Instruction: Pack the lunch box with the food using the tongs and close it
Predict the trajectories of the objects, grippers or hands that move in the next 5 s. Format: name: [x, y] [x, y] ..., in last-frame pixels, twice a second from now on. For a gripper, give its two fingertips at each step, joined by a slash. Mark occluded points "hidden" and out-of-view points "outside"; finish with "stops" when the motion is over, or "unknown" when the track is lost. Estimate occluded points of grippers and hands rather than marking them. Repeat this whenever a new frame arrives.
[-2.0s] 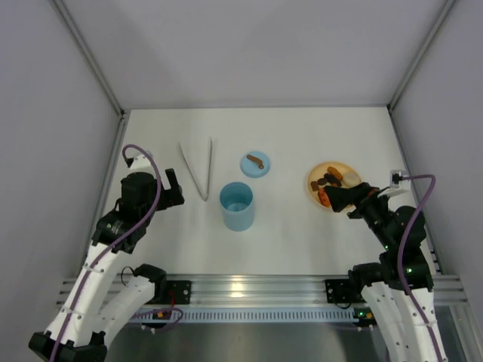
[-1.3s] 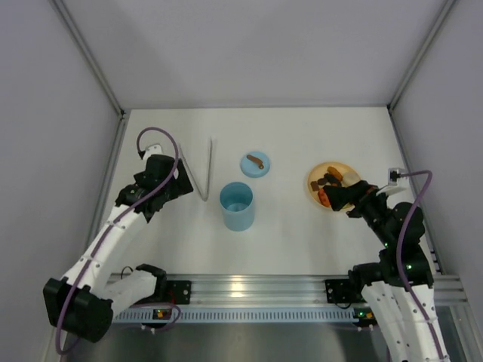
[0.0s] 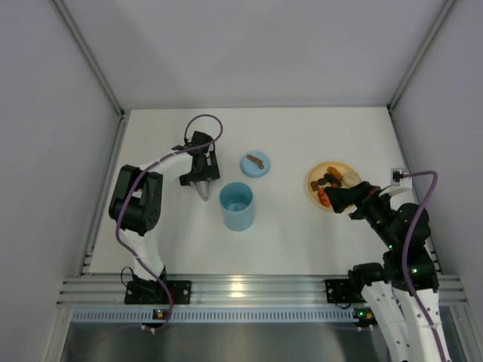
metal tongs: [199, 169] [199, 169] [201, 168] [193, 139] [221, 127] [265, 144] [297, 175] [320, 201] [333, 209] stops
robot's left gripper: [190, 184]/[213, 180] [192, 181]/[212, 177] [196, 179]/[206, 177] [192, 154]/[201, 152] [208, 133]/[219, 132] [257, 149]/[269, 152] [286, 178]/[299, 184] [308, 201]/[320, 209] [323, 208]/[336, 217] stops
robot's right gripper: [327, 187]/[347, 190] [327, 187]/[346, 190] [326, 188]/[346, 190] [326, 188]/[346, 190] [332, 183]/[354, 186] [352, 180]/[378, 184] [357, 185]/[384, 191] [362, 187]/[391, 195] [362, 188]/[391, 196] [364, 190]/[393, 198] [364, 190]/[394, 199]

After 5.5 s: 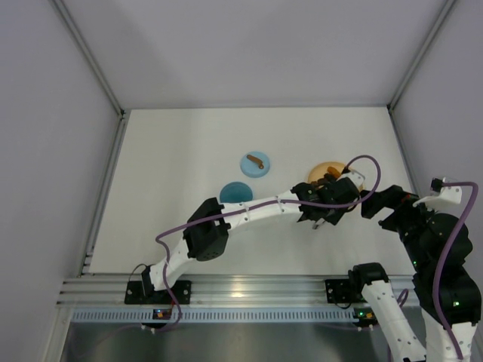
metal tongs: [336, 210] [334, 210] [333, 209] [332, 209] [332, 198] [305, 185] [245, 188] [216, 206] [212, 216] [212, 216] [232, 202]
black and white sushi roll: hidden hidden hidden hidden [357, 176] [331, 170] [269, 158] [241, 178] [237, 192] [238, 207] hidden
robot's left gripper: [328, 209]/[336, 215] [325, 206]/[333, 213] [322, 205]/[332, 213] [324, 207]/[330, 212] [324, 198]/[331, 203] [301, 182]/[309, 187] [236, 190]/[245, 194] [204, 213]/[212, 217] [202, 223]/[210, 226] [199, 222]/[212, 227] [219, 206]/[233, 212]
robot's right gripper: [364, 190]/[394, 199] [364, 190]/[394, 199] [364, 191]/[393, 199] [364, 191]/[393, 199] [364, 190]/[394, 199] [365, 189]/[395, 197] [359, 191]/[388, 200] stops

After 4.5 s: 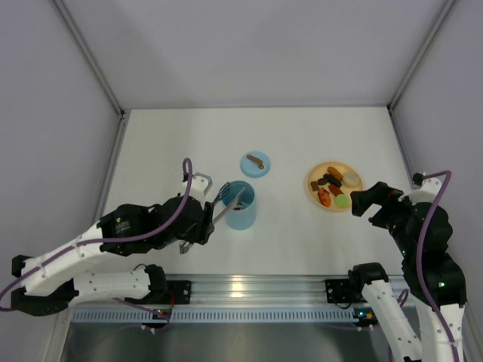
metal tongs: [212, 216] [232, 202] [294, 187] [319, 182] [331, 185] [333, 187] [332, 188] [332, 189] [334, 179] [307, 174] [251, 190]
round beige bun: [351, 179] [351, 179] [351, 179] [351, 179] [351, 179] [351, 179] [351, 178] [351, 177] [356, 168] [327, 158] [274, 171]
robot's left gripper: [199, 222]/[212, 227] [219, 206]/[233, 212] [284, 188]/[297, 196] [309, 183]/[319, 190] [320, 188]/[331, 196] [320, 189]/[332, 197] [321, 189]/[332, 197] [322, 193]/[329, 198] [324, 183]/[331, 188] [297, 177]/[304, 181] [239, 187]/[247, 191]
robot's right gripper: [354, 192]/[382, 200] [356, 190]/[385, 198] [363, 190]/[393, 199] [372, 195]/[405, 206] stops

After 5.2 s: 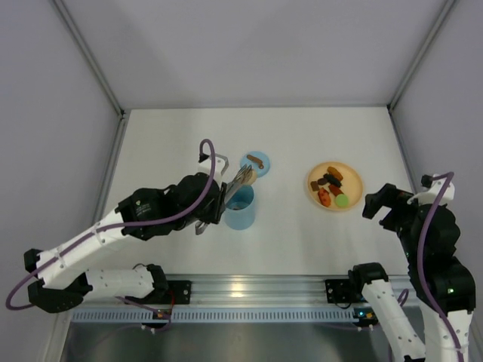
metal tongs: [224, 198] [215, 208] [212, 211] [213, 211] [249, 193] [295, 188] [320, 199] [324, 201] [325, 205] [324, 208] [323, 209]
round beige bun: [248, 176] [239, 186] [237, 189] [238, 200] hidden hidden hidden hidden hidden hidden hidden
robot's left gripper: [216, 203]/[224, 206] [206, 214]/[214, 217] [202, 216]/[212, 220] [200, 215]/[214, 220] [225, 194]/[241, 201] [292, 188]/[305, 197] [307, 201]/[319, 210] [313, 204]/[324, 212] [311, 210]/[321, 217] [312, 212]/[321, 219] [315, 213]/[321, 218]

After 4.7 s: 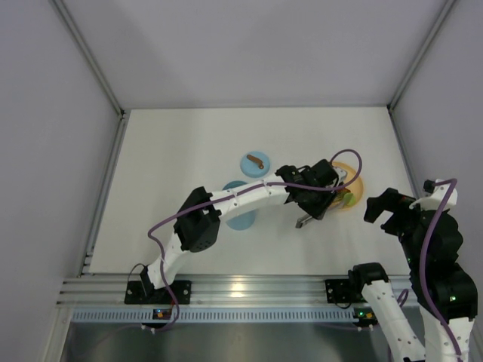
metal tongs: [324, 209] [323, 209] [307, 201] [266, 192] [230, 199] [217, 214] [219, 213] [233, 198] [266, 192] [307, 189] [310, 196]
round green food piece: [348, 199] [348, 198] [333, 187] [294, 166] [260, 167] [245, 187] [240, 198] [243, 202] stops
robot's left gripper: [314, 213]/[321, 218] [315, 213]/[320, 217] [315, 199]/[320, 203] [271, 188]/[277, 192] [210, 211]/[217, 215] [202, 224]/[209, 227] [201, 224]/[211, 229] [210, 206]/[221, 212] [274, 183]/[287, 191] [298, 192]/[309, 199] [299, 200]/[309, 207]
robot's right gripper: [371, 198]/[404, 208] [371, 198]/[404, 208] [370, 198]/[403, 208] [367, 197]/[400, 206] [358, 198]/[389, 207] [357, 196]/[388, 205] [357, 196]/[387, 205] [356, 195]/[387, 204] [357, 195]/[388, 203] [363, 197]/[395, 206] [363, 198]/[395, 207]

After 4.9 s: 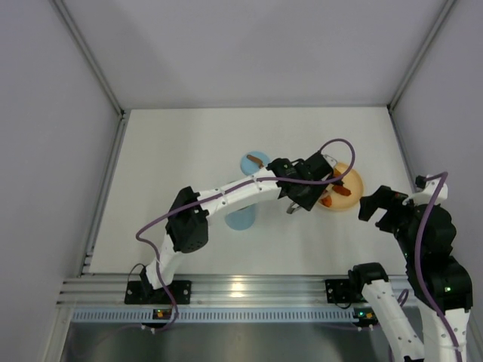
metal tongs: [310, 195] [309, 199] [309, 203] [312, 204] [313, 205] [312, 203] [312, 200] [312, 200] [312, 203] [312, 206] [312, 207]
robot's left gripper: [298, 198]/[309, 206] [299, 203]/[310, 210] [295, 205]/[307, 213] [301, 204]/[313, 212] [303, 207]/[313, 214] [304, 207]/[310, 211] [304, 202]/[310, 206] [302, 202]/[310, 208] [302, 206]/[310, 212] [302, 208]/[310, 215] [300, 209]/[308, 216]

